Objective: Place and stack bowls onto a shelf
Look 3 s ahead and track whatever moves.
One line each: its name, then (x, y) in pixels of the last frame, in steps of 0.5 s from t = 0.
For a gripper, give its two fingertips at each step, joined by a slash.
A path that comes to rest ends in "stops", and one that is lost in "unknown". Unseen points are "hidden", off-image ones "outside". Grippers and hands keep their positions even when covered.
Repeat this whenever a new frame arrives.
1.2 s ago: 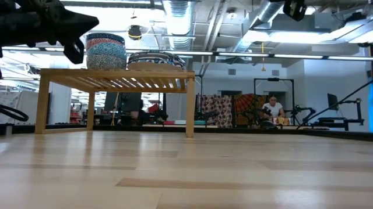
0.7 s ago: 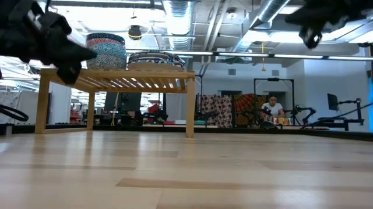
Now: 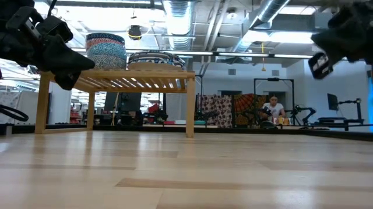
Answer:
robot's left gripper: (92, 64)/(92, 64) (89, 52)/(89, 52) (85, 48)/(85, 48) (85, 52)/(85, 52) stops
robot's right gripper: (312, 35)/(312, 36) (315, 38)/(312, 41) stops

